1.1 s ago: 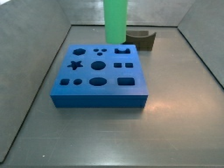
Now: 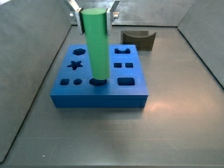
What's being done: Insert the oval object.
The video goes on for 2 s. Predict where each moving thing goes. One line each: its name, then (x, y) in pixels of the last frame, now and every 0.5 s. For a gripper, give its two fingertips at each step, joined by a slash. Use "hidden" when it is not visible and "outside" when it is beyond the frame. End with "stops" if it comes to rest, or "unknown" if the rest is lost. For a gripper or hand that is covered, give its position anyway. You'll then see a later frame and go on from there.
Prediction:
green oval peg: (97, 44) (96, 49) (94, 53) (93, 60) (93, 68)
robot gripper: (82, 34)/(109, 35) (81, 39)/(107, 40) (80, 43)/(105, 45) (79, 52)/(105, 53) (80, 61)/(104, 63)

